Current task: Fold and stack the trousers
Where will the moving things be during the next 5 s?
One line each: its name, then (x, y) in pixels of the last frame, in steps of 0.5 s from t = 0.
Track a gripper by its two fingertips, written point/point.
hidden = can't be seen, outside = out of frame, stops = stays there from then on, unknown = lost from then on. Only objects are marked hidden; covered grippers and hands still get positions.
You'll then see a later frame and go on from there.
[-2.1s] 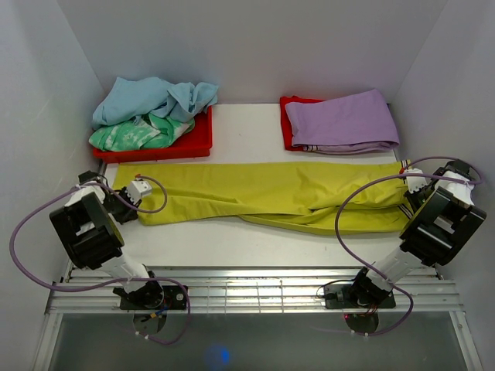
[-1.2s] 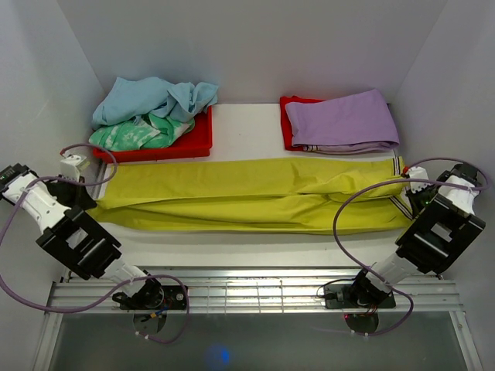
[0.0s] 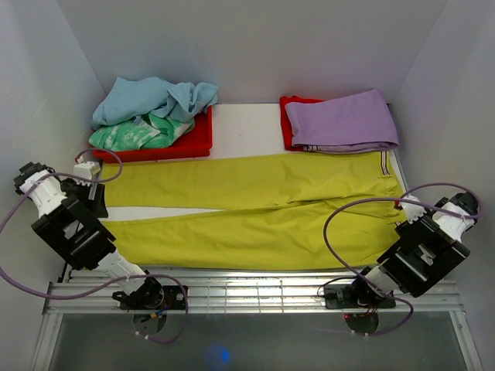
yellow trousers: (258, 213) (258, 213) (258, 213) (258, 213) (258, 214) (260, 216) (263, 219) (267, 221) (268, 224) stops
robot's left gripper: (89, 210)/(108, 214) (126, 186)/(141, 190) (141, 195)/(155, 197) (138, 196)/(153, 197) (141, 215)/(156, 219) (140, 208)/(155, 213) (147, 192)/(160, 194) (146, 198)/(157, 201) (127, 217)/(137, 218) (107, 176)/(124, 184) (115, 171)/(130, 178)
robot's right gripper: (412, 252)/(429, 240) (391, 186)/(400, 181) (371, 182)/(379, 179) (381, 176)/(393, 172) (372, 196)/(382, 190) (374, 224)/(381, 219) (385, 209)/(394, 203) (374, 189)/(381, 186) (375, 207)/(381, 203) (387, 172)/(402, 158) (386, 170)/(397, 157)

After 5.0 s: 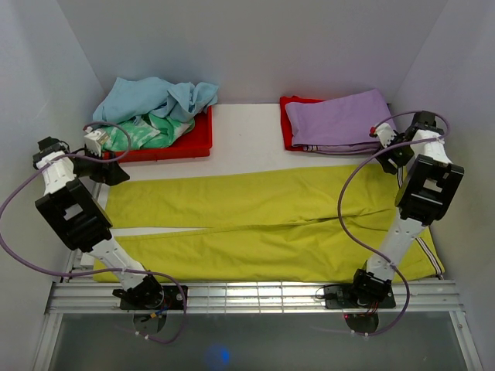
yellow trousers: (270, 227) (270, 227) (270, 227) (270, 227) (270, 227) (268, 226) (272, 236) (269, 231) (265, 217) (256, 203) (258, 216)
robot's left gripper: (114, 169)/(129, 176) (115, 173)/(130, 179) (109, 168)/(119, 178) (115, 178)/(123, 189) (122, 184)/(122, 184) (108, 185)/(108, 185) (130, 246)/(130, 246) (135, 243)/(135, 243) (132, 208)/(132, 208) (104, 155)/(104, 155) (96, 203)/(96, 203)
robot's right gripper: (385, 171)/(396, 158) (387, 171)/(392, 164) (390, 167)/(390, 167) (389, 169)/(389, 169) (390, 163)/(390, 163) (399, 165)/(399, 165) (387, 236)/(387, 236) (384, 235)/(384, 234) (375, 225)/(375, 225) (405, 164)/(405, 164) (402, 230)/(402, 230)

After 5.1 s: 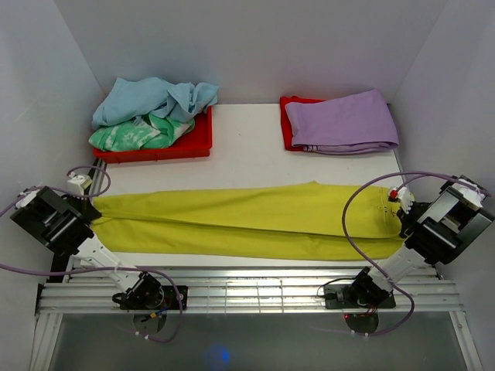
yellow trousers: (260, 222) (252, 201) (251, 197) (257, 203) (266, 213) (266, 216) (269, 221) (268, 221) (267, 222) (270, 227) (273, 230)
robot's left gripper: (100, 214)/(100, 214) (100, 174)/(100, 174) (82, 119)/(82, 119) (85, 183)/(85, 183) (104, 226)/(104, 226) (77, 178)/(77, 178) (108, 255)/(108, 255) (96, 248)/(96, 248) (78, 226)/(78, 226) (85, 251)/(85, 251) (84, 245)/(100, 260)
robot's right gripper: (402, 235)/(402, 235) (411, 174)/(411, 174) (416, 142)/(416, 142) (404, 197)/(404, 197) (403, 222)/(403, 222) (406, 203)/(406, 203) (408, 231)/(408, 231) (408, 232)/(408, 231) (405, 225)/(405, 225) (397, 244)/(397, 243) (412, 240)/(420, 219)

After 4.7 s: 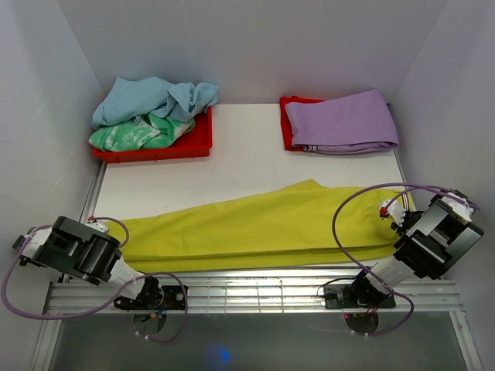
yellow trousers: (271, 231) (274, 229) (277, 227) (277, 226) (278, 226) (279, 225) (282, 218) (283, 206) stops
robot's left gripper: (90, 258)/(92, 259) (68, 226)/(86, 241) (77, 222)/(95, 236) (118, 233)/(125, 237) (111, 217)/(123, 219) (125, 239)/(133, 241) (144, 221)/(149, 221) (128, 194)/(141, 195) (102, 205)/(115, 211) (115, 200)/(115, 200) (116, 195)/(124, 207)
robot's right gripper: (403, 241)/(403, 240) (414, 224)/(423, 203) (372, 202)/(380, 182) (348, 214)/(354, 201) (358, 213)/(366, 203) (343, 200)/(352, 190) (329, 205)/(337, 197) (322, 193)/(330, 184) (315, 198)/(323, 188) (315, 204)/(323, 194) (315, 205)/(323, 194)

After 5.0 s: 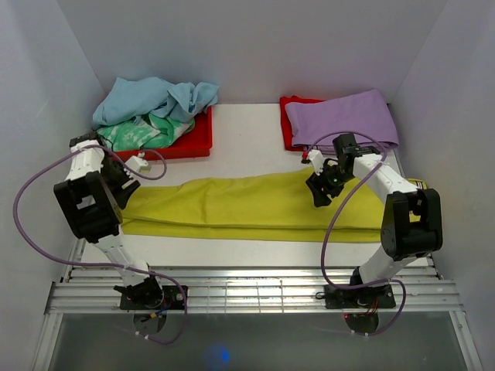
robot's left gripper: (116, 195)/(124, 207) (109, 213)/(109, 213) (196, 165)/(196, 165) (137, 212)/(137, 212) (99, 206)/(106, 225) (85, 189)/(99, 202) (106, 221)/(116, 235) (105, 223)/(113, 235) (103, 216)/(107, 224) (104, 215)/(109, 227) (107, 221)/(107, 223)
robot's right gripper: (315, 205)/(323, 194) (317, 209)/(325, 198) (318, 209)/(325, 201) (319, 210)/(325, 202) (322, 217)/(328, 210) (306, 212)/(310, 204) (263, 229)/(265, 219) (263, 225)/(264, 220) (263, 222)/(263, 222) (260, 222)/(260, 222) (259, 224)/(259, 224)

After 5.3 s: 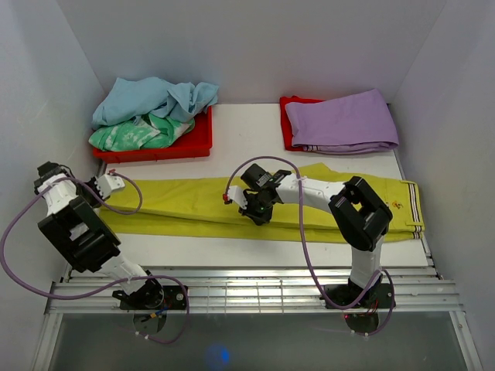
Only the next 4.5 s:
yellow trousers: (275, 206) (274, 206) (273, 206) (273, 206) (273, 206) (273, 206) (267, 200) (271, 202) stops
robot's left gripper: (100, 205)/(100, 205) (99, 216)/(99, 216) (102, 227)/(102, 227) (97, 218)/(97, 218) (97, 230)/(97, 230) (102, 234)/(102, 234) (88, 182)/(88, 182) (90, 207)/(90, 207) (104, 216)/(110, 218) (112, 215)/(120, 213)
robot's right gripper: (257, 224)/(257, 224) (255, 223)/(255, 223) (256, 223)/(256, 223) (255, 223)/(255, 223) (255, 222)/(255, 222) (257, 218)/(257, 218) (258, 188)/(258, 188) (276, 218)/(276, 218) stops

